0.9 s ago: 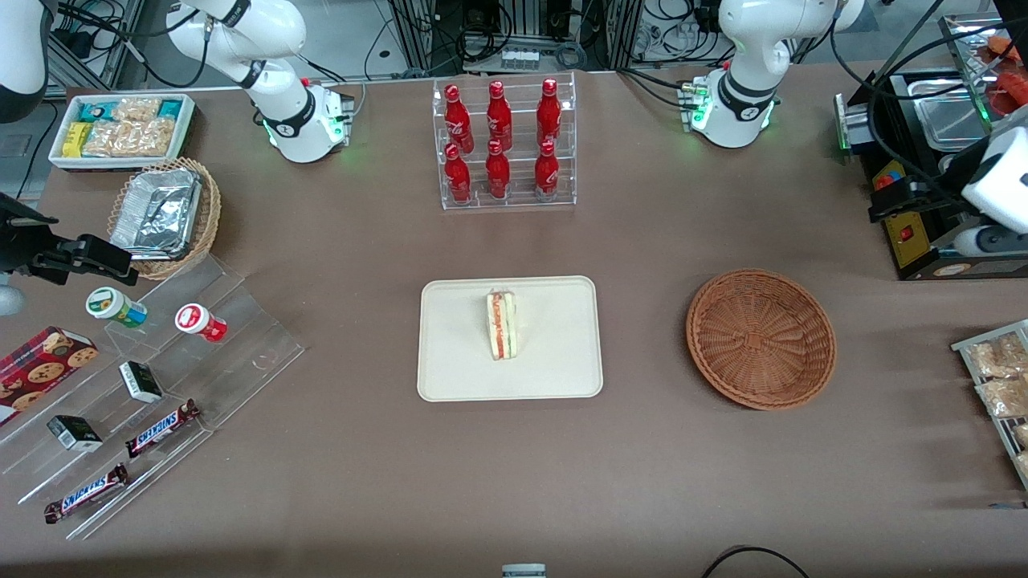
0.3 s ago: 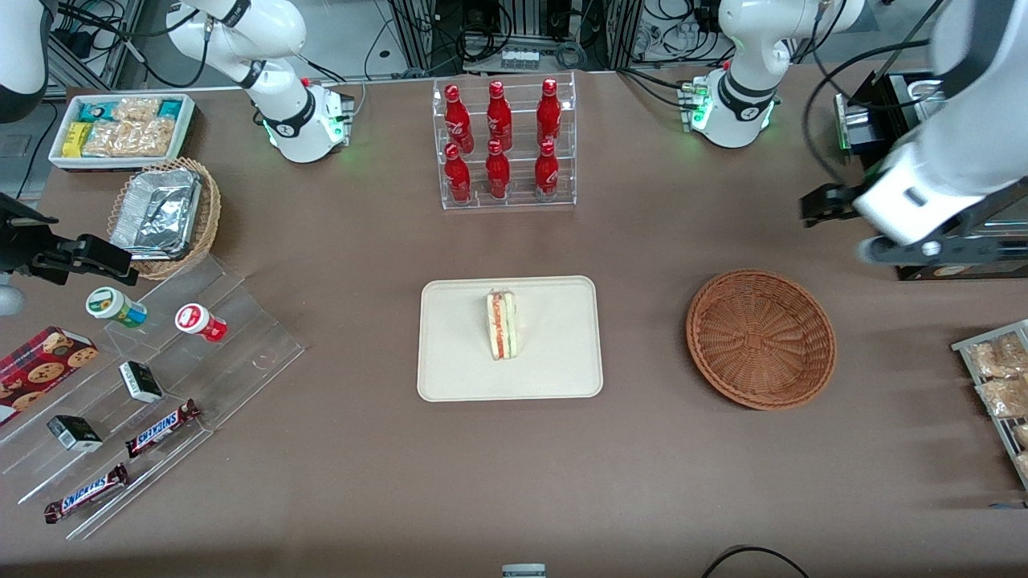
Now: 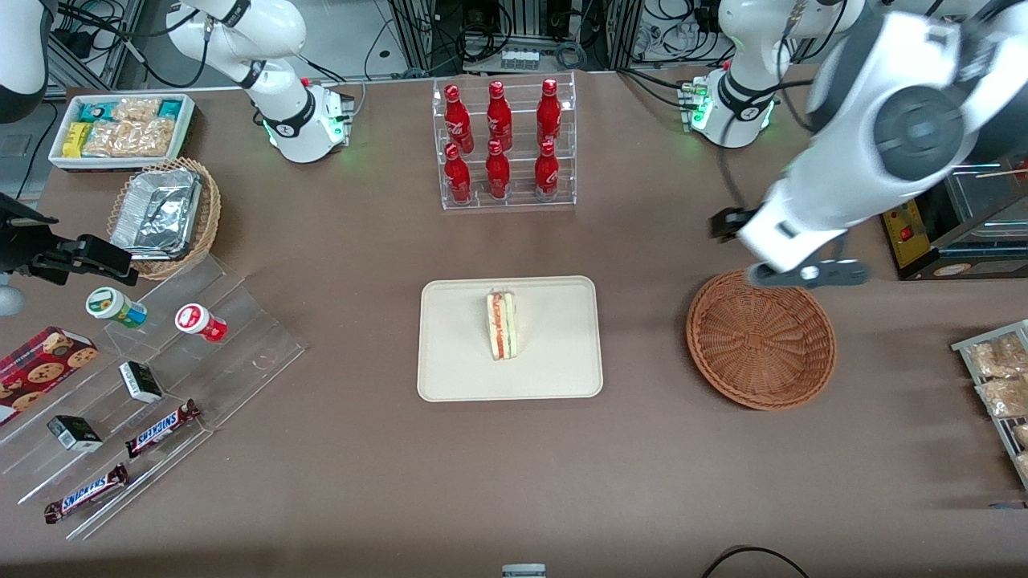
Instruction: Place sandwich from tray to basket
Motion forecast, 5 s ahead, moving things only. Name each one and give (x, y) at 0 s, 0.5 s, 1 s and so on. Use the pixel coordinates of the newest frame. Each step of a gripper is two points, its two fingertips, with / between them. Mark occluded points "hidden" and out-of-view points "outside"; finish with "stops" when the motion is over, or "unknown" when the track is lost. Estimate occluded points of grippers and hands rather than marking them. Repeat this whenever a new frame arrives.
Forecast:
triangular sandwich: (501, 324) (501, 324) (501, 324) (501, 324) (510, 326) (549, 334) (587, 342) (635, 348) (737, 344) (769, 340) (761, 333)
gripper: (727, 237)/(789, 235) (614, 283)/(668, 275) (534, 293)/(582, 282) (491, 300)/(535, 290) (482, 300)/(523, 292) (492, 308)/(515, 303) (511, 321)/(522, 318) (617, 319)/(624, 313) (735, 326)/(739, 318) (768, 330)/(771, 324) (761, 320)/(764, 314)

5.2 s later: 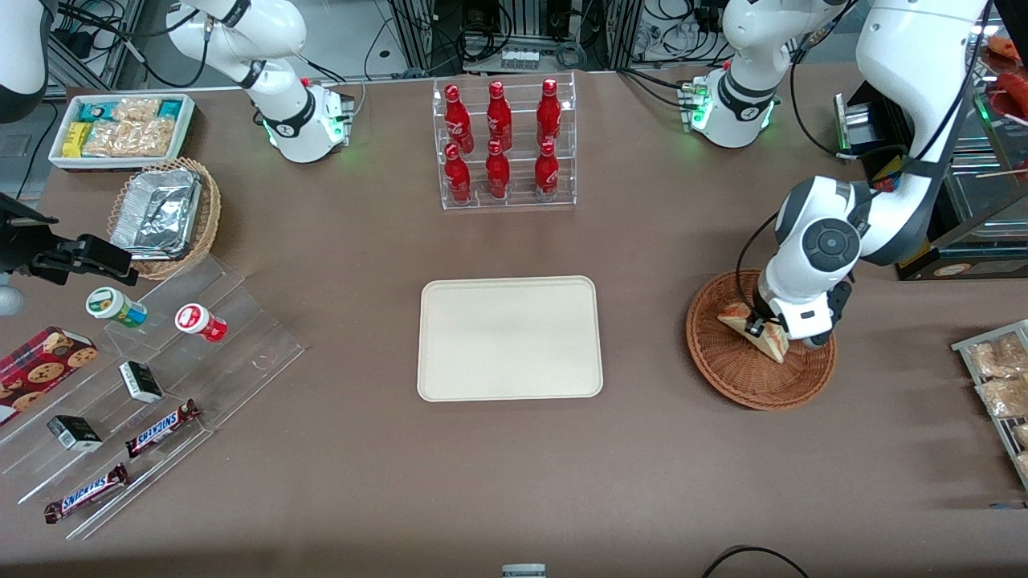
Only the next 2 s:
gripper: (753, 320)/(756, 314) (755, 332)/(768, 308) (775, 316)/(803, 270) (814, 266)/(866, 229) (912, 184)/(981, 170)

